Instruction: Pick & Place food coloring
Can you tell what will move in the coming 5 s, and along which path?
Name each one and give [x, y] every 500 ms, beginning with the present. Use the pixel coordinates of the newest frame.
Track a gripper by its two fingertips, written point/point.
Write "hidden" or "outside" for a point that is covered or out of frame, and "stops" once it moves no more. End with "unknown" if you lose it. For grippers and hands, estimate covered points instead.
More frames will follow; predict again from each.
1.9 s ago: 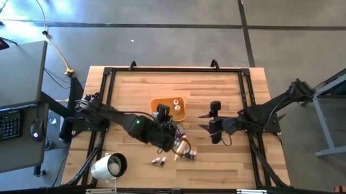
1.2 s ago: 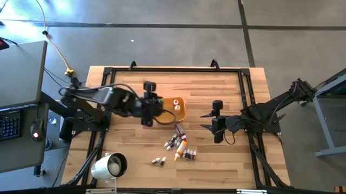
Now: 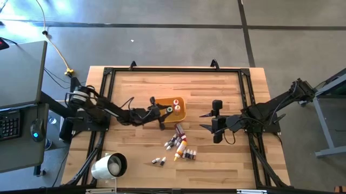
green food coloring bottle: [169, 110] [165, 107] [165, 107] [165, 107] [165, 107] [166, 105] stops
robot's left gripper: [172, 107]/[174, 111] [166, 102]/[169, 106] [167, 103]/[170, 107] [166, 103]/[169, 106] [166, 103]/[169, 106] [166, 101]/[169, 105] [169, 97]/[174, 102] [171, 94]/[176, 100] [172, 89]/[177, 96] [168, 90]/[173, 98] [168, 93]/[173, 100]
robot's right gripper: [200, 124]/[200, 117] [200, 124]/[200, 117] [200, 124]/[200, 117] [200, 124]/[200, 117] [200, 124]/[200, 117] [200, 124]/[200, 117] [200, 126]/[199, 119] [200, 126]/[199, 119] [199, 133]/[198, 126] [184, 154]/[180, 149] [179, 160]/[175, 155]

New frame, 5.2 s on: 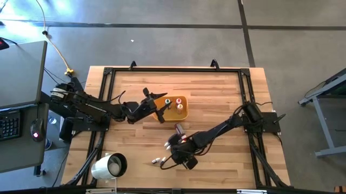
yellow food coloring bottle: hidden hidden hidden [178, 124] [180, 119] [184, 111] [181, 111] [179, 113] stops
robot's right gripper: [178, 158]/[174, 153] [182, 156]/[178, 151] [178, 154]/[175, 150] [176, 130]/[175, 125] [172, 126]/[171, 120] [183, 108]/[184, 104] [181, 114]/[181, 109] [176, 114]/[177, 110] [178, 115]/[178, 111] [177, 117]/[177, 111] [182, 134]/[181, 128]

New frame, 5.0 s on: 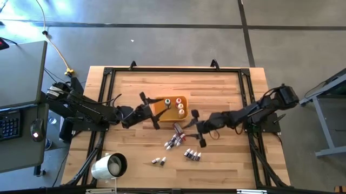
robot's left gripper: [165, 99]/[169, 108] [172, 120]/[171, 130] [181, 132]/[177, 139] [187, 138]/[182, 144] [188, 129]/[184, 136] [187, 131]/[183, 138] [185, 130]/[181, 136] [183, 129]/[179, 136] [182, 130]/[180, 133] [187, 129]/[185, 132] [173, 106]/[172, 111]
robot's right gripper: [183, 136]/[182, 130] [193, 142]/[191, 137] [203, 129]/[202, 123] [210, 129]/[209, 122] [211, 129]/[209, 123] [211, 129]/[209, 123] [211, 129]/[209, 123] [211, 129]/[209, 123] [211, 129]/[209, 123] [211, 129]/[209, 123] [211, 133]/[210, 127]

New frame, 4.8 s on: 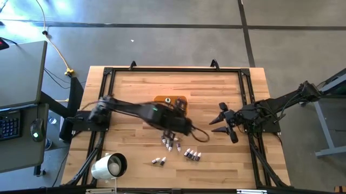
maroon food coloring bottle: hidden hidden hidden [182, 110] [186, 113] [186, 113] [183, 109] [161, 105] [165, 106] [169, 107] [171, 107]
robot's left gripper: [184, 115]/[182, 119] [166, 103]/[166, 108] [178, 108]/[177, 112] [188, 108]/[187, 113] [194, 114]/[192, 120] [195, 113]/[193, 119] [193, 101]/[192, 108] [169, 102]/[168, 107] [168, 101]/[169, 106] [172, 102]/[174, 106] [176, 101]/[178, 104]
robot's right gripper: [211, 131]/[209, 125] [210, 131]/[209, 125] [210, 131]/[208, 125] [209, 128]/[207, 122] [195, 117]/[196, 110] stops

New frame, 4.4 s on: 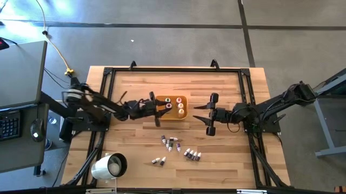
maroon food coloring bottle: [168, 107] [170, 107] [172, 107] [174, 107] [175, 108] stops
robot's left gripper: [171, 103]/[172, 108] [176, 101]/[178, 105] [176, 103]/[178, 106] [176, 103]/[178, 107] [177, 106]/[179, 109] [177, 104]/[179, 108] [177, 103]/[179, 108] [176, 99]/[179, 105] [165, 102]/[165, 102] [165, 106]/[165, 107] [167, 123]/[168, 124]
robot's right gripper: [193, 115]/[194, 108] [193, 116]/[193, 109] [192, 116]/[193, 109] [192, 116]/[193, 109] [192, 116]/[193, 109] [192, 116]/[193, 109] [192, 116]/[193, 109] [192, 117]/[193, 110] [192, 117]/[193, 110] [192, 117]/[193, 110] [192, 128]/[191, 121]

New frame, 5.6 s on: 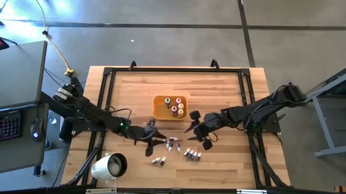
robot's left gripper: [167, 139]/[166, 143] [160, 154]/[160, 157] [156, 161]/[156, 164] [156, 159]/[157, 162] [156, 160]/[156, 163] [156, 160]/[156, 164] [148, 163]/[146, 167] [149, 161]/[147, 164] [148, 164]/[146, 167] [148, 162]/[147, 165] [159, 125]/[158, 127]

